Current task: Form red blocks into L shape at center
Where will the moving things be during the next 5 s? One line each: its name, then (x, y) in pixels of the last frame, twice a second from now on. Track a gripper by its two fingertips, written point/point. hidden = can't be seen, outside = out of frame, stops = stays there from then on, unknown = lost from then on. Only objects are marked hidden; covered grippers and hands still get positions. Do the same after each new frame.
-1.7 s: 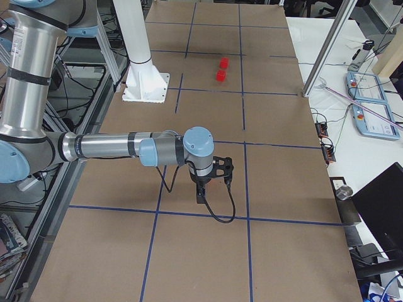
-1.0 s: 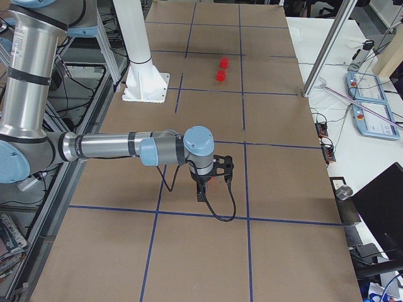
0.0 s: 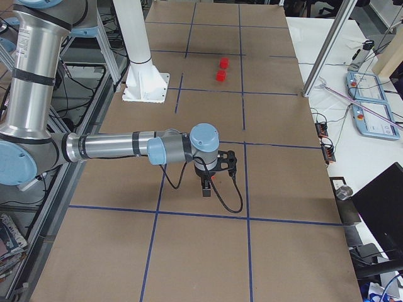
red cube block: (207, 173) (207, 173) (207, 173) (207, 173) (207, 173) (207, 173) (208, 168) (210, 163) (205, 129) (204, 111) (203, 97)
robot's right gripper: (206, 172)/(206, 193) (206, 165)/(209, 184) (206, 157)/(210, 174) (207, 157)/(211, 173) (207, 158)/(210, 174) (206, 162)/(209, 178) (205, 165)/(207, 179) (206, 161)/(208, 170) (203, 126)/(204, 134) (197, 94)/(197, 102) (199, 83)/(197, 90)

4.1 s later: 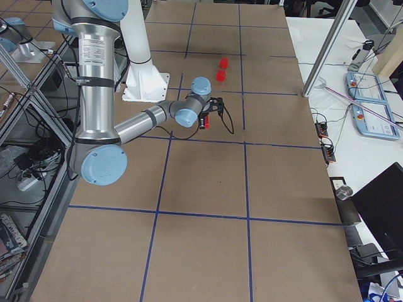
red cube block: (205, 123) (204, 109) (203, 95) (203, 85) stops
robot's left gripper: outside outside outside outside outside outside outside outside outside outside (230, 0)/(227, 3)
robot's right gripper: (202, 120)/(203, 129) (197, 91)/(196, 99) (200, 83)/(198, 89) (202, 83)/(201, 89) (202, 84)/(201, 90) (201, 84)/(200, 90) (201, 84)/(199, 90) (201, 83)/(200, 89) (202, 78)/(200, 88) (207, 65)/(205, 76) (214, 66)/(212, 79)

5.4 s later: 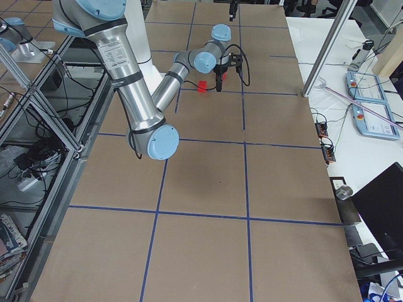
red cube block: (221, 75) hidden hidden hidden hidden hidden hidden hidden (212, 85) stops
robot's left gripper: (232, 18)/(230, 21) (228, 46)/(224, 51) (223, 60)/(219, 68) (223, 66)/(219, 73) (222, 70)/(219, 77) (221, 72)/(219, 78) (223, 74)/(221, 78) (219, 78)/(218, 83) (213, 82)/(212, 87) (211, 83)/(210, 88) (210, 83)/(209, 88)
robot's right gripper: (219, 78)/(219, 91) (220, 90)/(221, 103) (219, 92)/(220, 105) stops

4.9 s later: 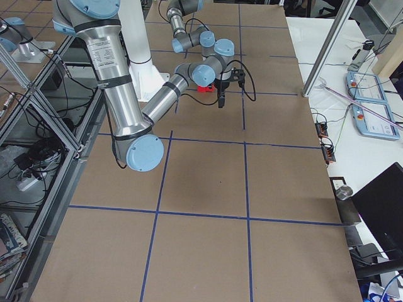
robot's left gripper: (210, 83)/(209, 88) (209, 83)/(208, 89) (208, 83)/(207, 89) (208, 82)/(207, 90) (211, 77)/(209, 85) (225, 59)/(223, 67) (232, 48)/(229, 56) (230, 55)/(228, 62) (229, 55)/(226, 62) (225, 58)/(223, 65) (224, 60)/(222, 66)

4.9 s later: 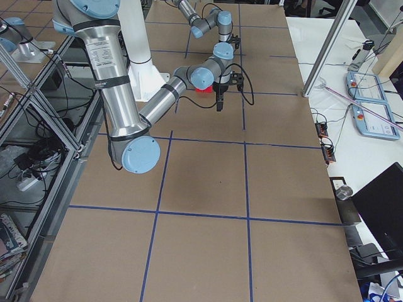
robot's left gripper: (224, 59)/(222, 66) (223, 61)/(222, 65) (220, 60)/(221, 64) (212, 60)/(217, 64) (208, 62)/(215, 64) (207, 64)/(215, 65) (205, 69)/(213, 70) (203, 74)/(211, 74) (204, 77)/(212, 77) stops

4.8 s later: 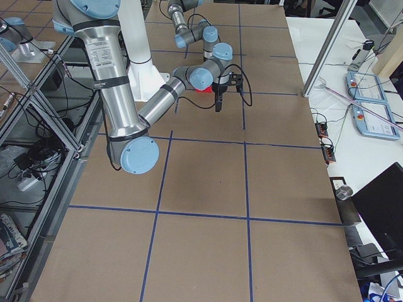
robot's left gripper: (204, 79)/(212, 80) (203, 80)/(211, 80) (203, 80)/(211, 80) (203, 80)/(211, 80) (203, 81)/(211, 81) (201, 80)/(212, 81) (201, 79)/(214, 79) (206, 71)/(219, 72) (207, 58)/(220, 60) (212, 46)/(221, 51) (219, 34)/(224, 40)
robot's right gripper: (217, 97)/(217, 111) (217, 97)/(217, 111) (217, 97)/(217, 111) (217, 97)/(217, 111) (217, 98)/(217, 111) (217, 98)/(217, 111) (217, 98)/(217, 111) (217, 98)/(217, 111) (219, 100)/(219, 114) (228, 107)/(228, 121) (234, 123)/(235, 139)

